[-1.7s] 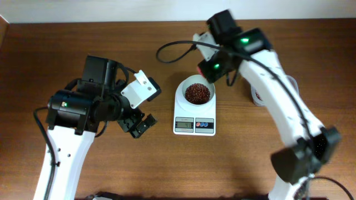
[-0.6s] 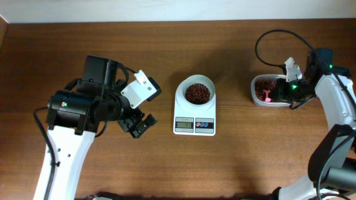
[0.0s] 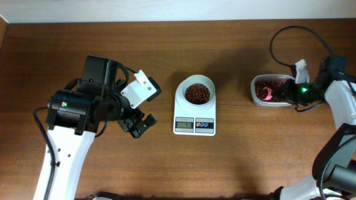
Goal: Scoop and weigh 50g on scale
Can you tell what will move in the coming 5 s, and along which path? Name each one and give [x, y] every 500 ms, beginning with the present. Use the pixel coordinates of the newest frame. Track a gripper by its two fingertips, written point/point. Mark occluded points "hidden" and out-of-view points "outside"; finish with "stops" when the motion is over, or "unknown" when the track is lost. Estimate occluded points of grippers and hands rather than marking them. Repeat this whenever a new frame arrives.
pink measuring scoop: [274, 93] [283, 88] [272, 86] [240, 86] [210, 85] [213, 85] [212, 85] [206, 86] [207, 83] [213, 74] [257, 73]
robot's right gripper: [272, 94]/[273, 94] [290, 89]/[290, 89] [269, 83]/[269, 83] [228, 84]/[228, 84] [212, 84]/[212, 84] [214, 84]/[215, 84] [214, 84]/[214, 84] [211, 82]/[211, 82] [208, 84]/[208, 84] [209, 80]/[209, 80] [290, 72]/[290, 72]

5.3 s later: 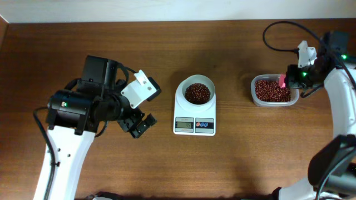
pink measuring scoop: [285, 81] [275, 87] [279, 87] [283, 87] [258, 83] [230, 86] [217, 86] [214, 83] [214, 81] [256, 69] [274, 81]
robot's right gripper: [286, 81]/[287, 81] [274, 87]/[274, 87] [283, 86]/[283, 86] [288, 88]/[288, 88] [258, 84]/[258, 84] [224, 87]/[224, 87] [218, 83]/[218, 83] [215, 82]/[215, 82] [217, 79]/[217, 79] [259, 70]/[259, 70] [293, 88]/[293, 88]

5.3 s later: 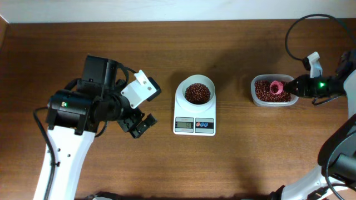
pink measuring scoop: [284, 87] [286, 84] [278, 85] [278, 86] hidden hidden hidden hidden hidden hidden [308, 128]
robot's right gripper: [285, 88]/[285, 88] [289, 83]/[289, 83] [279, 86]/[279, 86] [280, 87]/[280, 87] [276, 88]/[276, 88] [310, 75]/[310, 75] [337, 140]/[337, 140] [321, 148]/[321, 148] [327, 144]/[327, 145] [304, 120]/[304, 120] [309, 120]/[309, 120]

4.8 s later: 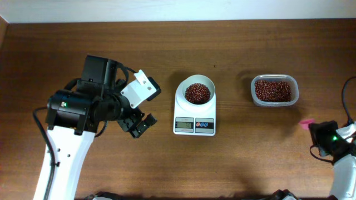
pink measuring scoop: [310, 127] [305, 130] [303, 130] [302, 136] [302, 139] stops
robot's right gripper: [311, 126]/[311, 126] [304, 130]/[304, 130] [299, 128]/[302, 142] [306, 143]/[312, 170] [331, 80]/[331, 87] outside [279, 51]/[289, 55] [262, 106]/[292, 84] [268, 109]/[301, 90] [283, 160]/[327, 144] [272, 134]/[311, 124]

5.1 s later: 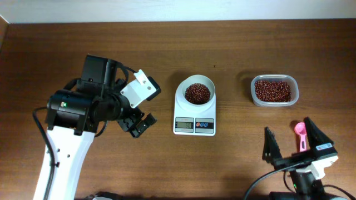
robot's left gripper: [136, 96]/[156, 121] [136, 96]/[156, 121] [136, 96]/[156, 121] [136, 96]/[156, 121] [136, 96]/[156, 121] [136, 96]/[156, 121] [128, 101]/[150, 130] [131, 100]/[154, 133] [137, 120]/[160, 145] [120, 118]/[148, 132] [108, 118]/[137, 126]
robot's right gripper: [268, 127]/[305, 118] [261, 119]/[295, 113] [257, 118]/[288, 114] [260, 120]/[290, 120] stops

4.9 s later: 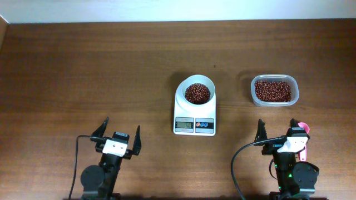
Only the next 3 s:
robot's left gripper: [109, 118]/[138, 126] [108, 118]/[138, 126] [106, 117]/[136, 123] [100, 121]/[130, 123] stops

